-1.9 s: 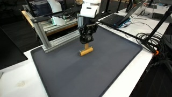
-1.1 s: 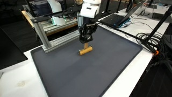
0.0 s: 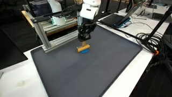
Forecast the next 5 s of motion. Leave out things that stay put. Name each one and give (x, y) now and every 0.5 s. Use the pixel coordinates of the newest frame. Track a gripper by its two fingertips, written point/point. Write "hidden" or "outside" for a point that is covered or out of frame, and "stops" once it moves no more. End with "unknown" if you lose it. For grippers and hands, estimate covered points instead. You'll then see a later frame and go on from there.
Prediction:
wooden roller: (83, 47) (82, 46) (83, 46) (83, 47) (84, 47) (92, 52) (95, 53) (92, 44) (86, 42) (86, 45) (86, 47)
gripper: (82, 38)/(87, 37) (82, 38)/(87, 37) (83, 38)/(87, 37) (83, 38)/(87, 37) (84, 39)/(88, 37) (91, 43)/(95, 41) (94, 43)/(97, 40) (91, 31)/(92, 28) (87, 30)/(86, 27) (88, 33)/(86, 30) (88, 37)/(86, 34)

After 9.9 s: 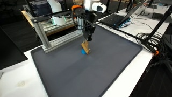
wooden roller: (85, 48) (85, 48) (85, 48) (85, 48) (85, 49) (84, 49) (84, 49) (83, 49) stops

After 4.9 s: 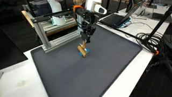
wooden roller: (83, 50) (82, 50) (82, 51) (80, 52) (76, 54) (78, 52) (80, 50) (81, 48) (83, 46) (85, 43) (85, 44)
gripper: (87, 39)/(84, 37) (87, 40)/(84, 37) (87, 40)/(84, 37) (86, 40)/(83, 38) (83, 43)/(80, 40) (79, 46)/(76, 43) (83, 41)/(82, 37) (82, 34)/(83, 31) (81, 30)/(85, 27) (83, 30)/(88, 28) (83, 35)/(88, 33)

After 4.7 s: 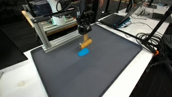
wooden roller: (86, 42) (85, 46) (85, 49) stops
gripper: (83, 31)/(88, 29) (82, 40)/(86, 38) (81, 41)/(86, 39) (81, 39)/(87, 37) (81, 36)/(87, 34) (82, 38)/(87, 36) (82, 40)/(87, 38) stops

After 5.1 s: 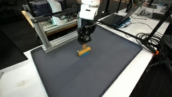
wooden roller: (84, 50) (84, 50) (84, 50) (82, 48) (79, 46) (78, 42) (78, 37) (78, 33) (77, 29) (76, 25) (75, 23)
gripper: (82, 41)/(87, 39) (82, 41)/(87, 39) (82, 40)/(87, 39) (81, 40)/(86, 38) (78, 38)/(82, 37) (78, 37)/(82, 36) (76, 27)/(81, 26) (73, 18)/(78, 17) (71, 13)/(76, 12) (73, 11)/(78, 10) (71, 9)/(76, 9)

